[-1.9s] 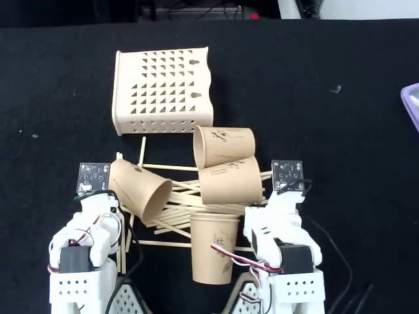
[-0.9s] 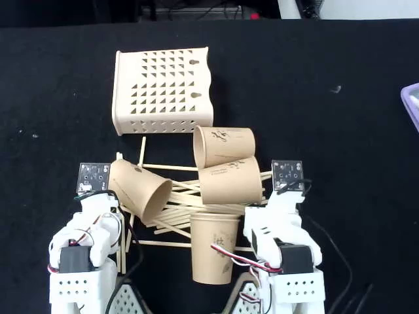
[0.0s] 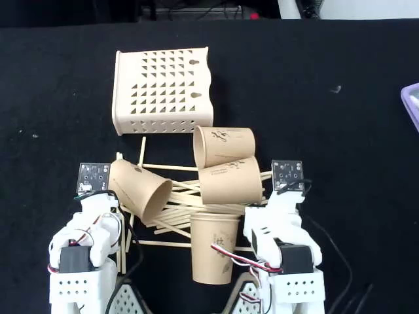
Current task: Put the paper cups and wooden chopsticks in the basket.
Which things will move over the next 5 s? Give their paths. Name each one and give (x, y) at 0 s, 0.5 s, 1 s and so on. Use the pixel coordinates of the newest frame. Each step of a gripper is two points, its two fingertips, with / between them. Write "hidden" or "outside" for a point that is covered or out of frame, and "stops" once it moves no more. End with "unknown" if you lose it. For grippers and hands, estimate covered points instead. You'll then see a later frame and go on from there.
beige plastic basket: (162, 92) (162, 92) (163, 90) (164, 89) (164, 89) (164, 89) (164, 89) (158, 93) (149, 94) (126, 79) (89, 75)
brown paper cup: (223, 147) (223, 147) (223, 141) (222, 139) (222, 139) (222, 139) (222, 139) (223, 147) (224, 155) stops
brown paper cup: (231, 183) (231, 183) (231, 172) (261, 168) (263, 168) (264, 167) (264, 169) (265, 173) (268, 179) (272, 184) (272, 185)
brown paper cup: (213, 248) (212, 248) (185, 253) (194, 252) stops
left gripper: (103, 221)/(109, 221) (103, 221)/(109, 221) (111, 221)/(117, 221) (113, 220)/(118, 220) (41, 166)/(76, 160) (50, 120)/(89, 112) (101, 110)/(118, 92) (111, 111)/(118, 91) (105, 111)/(109, 93) (90, 116)/(93, 102) (86, 127)/(90, 117)
right gripper: (264, 215)/(271, 215) (258, 213)/(264, 213) (240, 192)/(247, 191) (267, 159)/(275, 157) (287, 140)/(320, 134) (257, 98)/(299, 94) (248, 102)/(285, 102) (246, 106)/(280, 107) stops

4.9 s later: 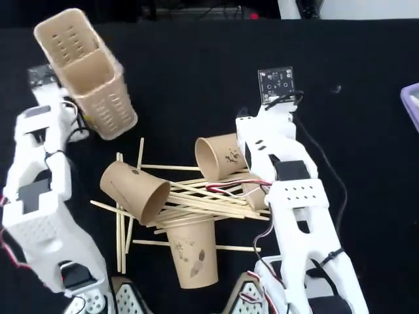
beige plastic basket: (88, 75) (92, 73) (92, 73) (97, 72) (123, 67) (155, 67) (179, 87) (198, 104) (199, 108) (199, 110) (197, 102)
left gripper: (90, 132)/(94, 123) (71, 109)/(73, 92) (84, 94)/(88, 74) (99, 82)/(103, 62) (119, 84)/(119, 71) (139, 84)/(140, 73) (157, 97)/(159, 88) (172, 108)/(174, 100) (172, 111)/(175, 103) (171, 114)/(175, 106) (163, 113)/(167, 107)
right gripper: (244, 107)/(278, 109) (244, 107)/(278, 109) (244, 108)/(278, 109) (244, 109)/(278, 110) (244, 109)/(278, 110) (244, 109)/(278, 110) (252, 99)/(287, 101) (256, 91)/(292, 94) (245, 89)/(278, 92) (237, 86)/(265, 89) (235, 81)/(257, 82)

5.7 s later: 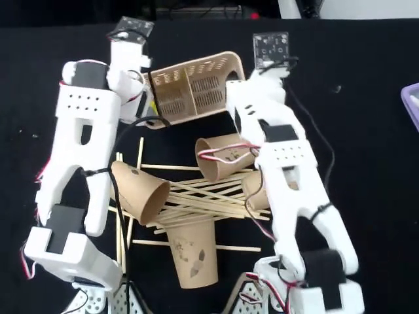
beige plastic basket: (193, 90) (190, 91) (178, 100) stops
brown paper cup: (225, 156) (225, 156) (225, 156) (228, 157) (228, 158) (228, 158) (228, 158) (230, 158) (239, 153) (251, 132) (240, 89)
brown paper cup: (272, 185) (272, 184) (272, 184) (273, 185) (275, 185) (274, 185) (275, 184) (280, 182) stops
brown paper cup: (136, 192) (136, 192) (136, 192) (145, 179) (151, 166) stops
left gripper: (152, 113)/(156, 107) (148, 105)/(151, 97) (133, 99)/(136, 92) (133, 95)/(137, 83) (127, 79)/(127, 65) (111, 85)/(114, 74) (94, 149)/(98, 139) (96, 184)/(98, 177) (99, 191)/(102, 184) (101, 194)/(104, 188) (101, 195)/(104, 188)
right gripper: (232, 73)/(245, 73) (230, 88)/(241, 85) (223, 88)/(233, 85) (226, 83)/(237, 80) (231, 71)/(250, 67) (239, 87)/(267, 81) (234, 151)/(259, 139) (225, 170)/(242, 157) (246, 155)/(255, 149) (272, 128)/(282, 125) (266, 76)/(282, 74)

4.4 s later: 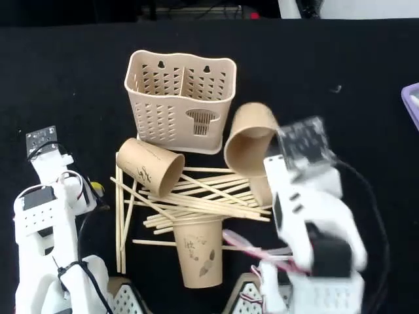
brown paper cup: (253, 141) (244, 97) (226, 56) (200, 66) (206, 87) stops
brown paper cup: (282, 183) (283, 183) (283, 183) (283, 183) (283, 183) (283, 183) (283, 183) (283, 184) (282, 185) (290, 177) (288, 180)
right gripper: (272, 140)/(280, 136) (270, 81)/(287, 78) (249, 58)/(262, 55) (223, 63)/(233, 60) (228, 61)/(254, 56) (256, 106)/(278, 96) (283, 151)/(301, 136) (300, 176)/(312, 156) (301, 177)/(303, 154) (305, 167)/(309, 147) (296, 169)/(303, 153)

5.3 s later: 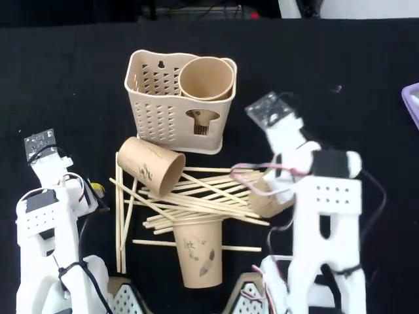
brown paper cup: (278, 190) (275, 195) (251, 140) (227, 85) (218, 64) (215, 68) (207, 79) stops
left gripper: (101, 195)/(104, 188) (101, 195)/(104, 188) (101, 195)/(104, 188) (101, 195)/(104, 188) (101, 195)/(104, 188) (101, 195)/(104, 188) (101, 195)/(104, 188) (101, 195)/(104, 188) (92, 197)/(93, 190) (84, 197)/(84, 191) (81, 197)/(82, 190)
right gripper: (279, 182)/(289, 169) (268, 187)/(280, 174) (245, 137)/(262, 123) (221, 87)/(244, 72) (208, 75)/(234, 57) (205, 79)/(231, 61) (203, 62)/(235, 46) (183, 154)/(210, 127) (171, 188)/(186, 160) (165, 186)/(172, 156) (160, 181)/(165, 160)

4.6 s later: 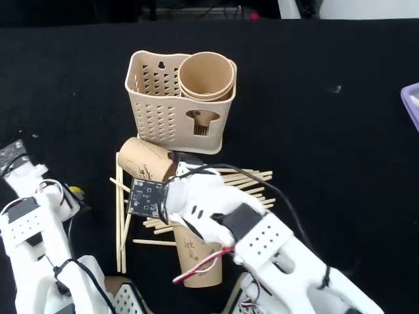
brown paper cup: (152, 166) (146, 170) (145, 164) (166, 121) (186, 78) (200, 65) (202, 64) (202, 77) stops
left gripper: (83, 198)/(83, 191) (81, 197)/(82, 190) (80, 196)/(80, 189) (79, 195)/(80, 188) (78, 193)/(79, 187) (78, 193)/(79, 186) (78, 193)/(79, 186) (78, 193)/(79, 186) (78, 193)/(79, 186) (80, 176)/(82, 168) (83, 160)/(85, 149)
right gripper: (164, 184)/(169, 154) (159, 180)/(165, 161) (161, 166)/(166, 158) (187, 115)/(193, 108) (212, 64)/(219, 59) (223, 53)/(232, 48) (223, 58)/(233, 53) (216, 67)/(234, 60) (235, 52)/(270, 41) (236, 106)/(267, 96) (238, 160)/(264, 151)

